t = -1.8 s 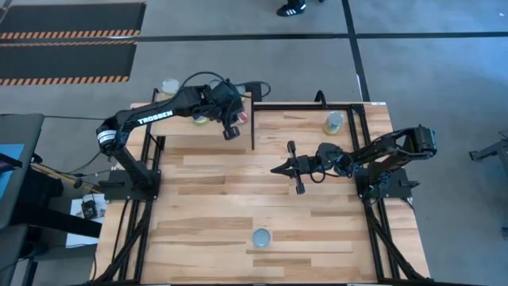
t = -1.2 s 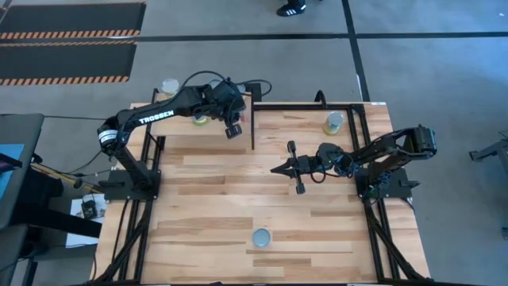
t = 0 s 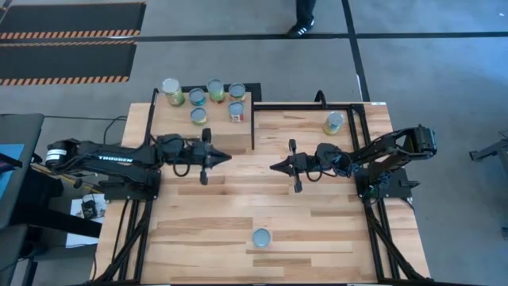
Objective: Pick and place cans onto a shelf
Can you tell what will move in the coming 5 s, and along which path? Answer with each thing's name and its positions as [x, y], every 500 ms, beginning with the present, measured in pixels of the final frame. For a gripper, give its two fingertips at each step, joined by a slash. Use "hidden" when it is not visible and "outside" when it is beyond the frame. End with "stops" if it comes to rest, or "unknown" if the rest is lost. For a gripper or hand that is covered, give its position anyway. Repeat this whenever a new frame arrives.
tall yellow-green can: [333, 123] [333, 123] hidden hidden hidden hidden hidden [258, 179] [246, 183] stops
robot's left gripper: [232, 157]/[232, 157] [225, 165]/[225, 165] [222, 166]/[222, 166] [223, 165]/[223, 165] [223, 165]/[223, 165] [223, 165]/[223, 165] [223, 165]/[223, 165] [223, 165]/[223, 165] [222, 167]/[222, 167] [222, 169]/[222, 169] [227, 176]/[227, 176]
robot's right gripper: [271, 168]/[271, 168] [280, 158]/[280, 158] [316, 138]/[319, 135] [327, 126]/[334, 120] [329, 124]/[332, 122] [321, 128]/[321, 128] [293, 155]/[293, 155] [263, 180]/[263, 180] [247, 187]/[247, 187] [247, 189]/[246, 182] [266, 175]/[265, 174]

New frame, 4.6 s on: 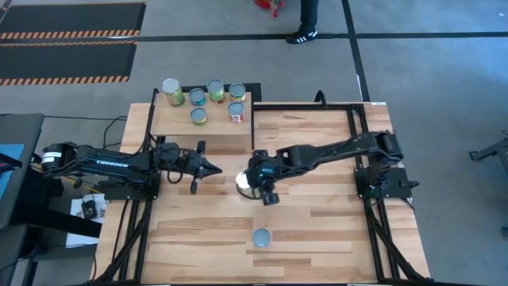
tall yellow-green can: [245, 184] [245, 184] [245, 184] [245, 184] [245, 184] [233, 172] [187, 135] [169, 114] [171, 111] stops
robot's left gripper: [222, 171]/[222, 171] [229, 177]/[229, 177] [240, 188]/[239, 191] [243, 183]/[242, 189] [240, 185]/[240, 187] [235, 177]/[235, 177] [194, 137]/[194, 137] [175, 116]/[175, 116] [175, 108]/[175, 108] stops
robot's right gripper: [252, 188]/[250, 180] [268, 170]/[268, 170] [276, 160]/[276, 159] stops

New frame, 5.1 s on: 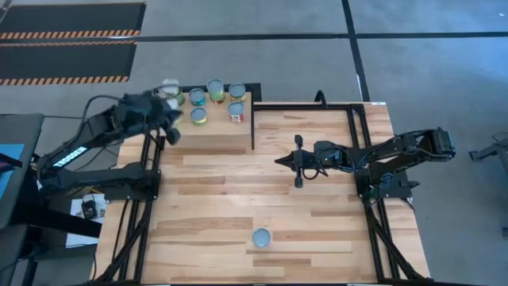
robot's left gripper: [182, 111]/[182, 111] [212, 126]/[212, 126] [208, 119]/[208, 119] [207, 121]/[207, 121] [227, 171]/[227, 171] [224, 197]/[224, 197] [223, 202]/[223, 202] stops
robot's right gripper: [275, 162]/[275, 161] [275, 162]/[275, 161] [275, 162]/[275, 161] [275, 161]/[275, 161] [271, 176]/[271, 175] [274, 228]/[272, 223] [273, 241]/[269, 229] [275, 242]/[270, 233] [270, 238]/[268, 234] [268, 235]/[268, 234] [263, 229]/[263, 229]

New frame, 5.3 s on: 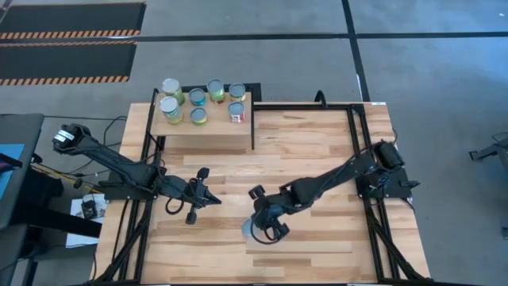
white and blue can: [250, 229] [249, 225] [247, 220] [246, 216] [234, 193] [230, 186] [229, 184] [229, 184] [229, 184] [229, 183] [229, 175]
robot's left gripper: [221, 203]/[221, 203] [221, 203]/[221, 203] [221, 203]/[221, 203] [221, 203]/[221, 203] [221, 203]/[221, 203] [221, 203]/[221, 203] [221, 201]/[221, 201] [222, 197]/[222, 197] [223, 190]/[223, 190] [234, 187]/[234, 192] [233, 184]/[233, 185]
robot's right gripper: [256, 220]/[256, 219] [263, 235]/[260, 230] [256, 232]/[250, 224] [251, 223]/[251, 222] [237, 200]/[237, 200] [233, 190]/[232, 187] [234, 188]/[231, 181] [254, 184]/[254, 183] [271, 165]/[271, 164] stops

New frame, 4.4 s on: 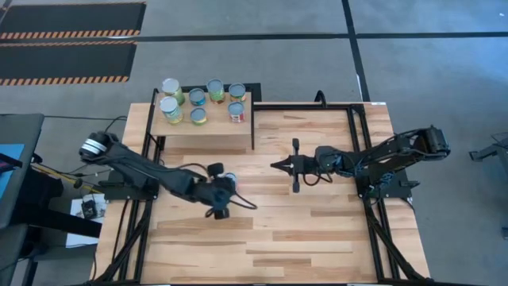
white and blue can: [229, 184] [229, 177] [229, 169] [221, 122] [218, 114] [216, 108] stops
robot's left gripper: [233, 188]/[233, 192] [232, 183]/[233, 187] [231, 173]/[231, 173] [223, 124]/[223, 124] [217, 109]/[217, 109] [221, 110]/[221, 110] [219, 108]/[220, 109] [218, 107]/[219, 109] [219, 108]/[220, 110] [218, 107]/[221, 112] [219, 99]/[224, 107]

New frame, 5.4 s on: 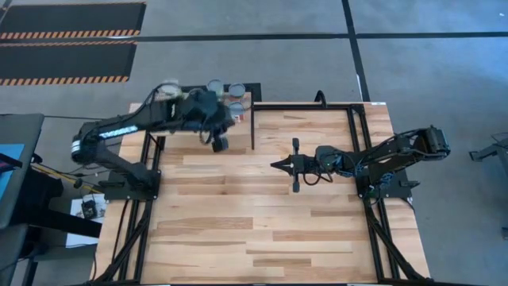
robot's left gripper: [233, 120]/[234, 122] [234, 168]/[234, 168] [215, 170]/[215, 170] [203, 164]/[203, 164] [199, 162]/[199, 162] [199, 158]/[199, 158] stops
robot's right gripper: [271, 165]/[271, 165] [271, 167]/[271, 167] [284, 162]/[284, 162] [305, 154]/[305, 154] [312, 153]/[312, 153] [318, 149]/[318, 148] [319, 147]/[319, 147] [320, 142]/[321, 141] stops

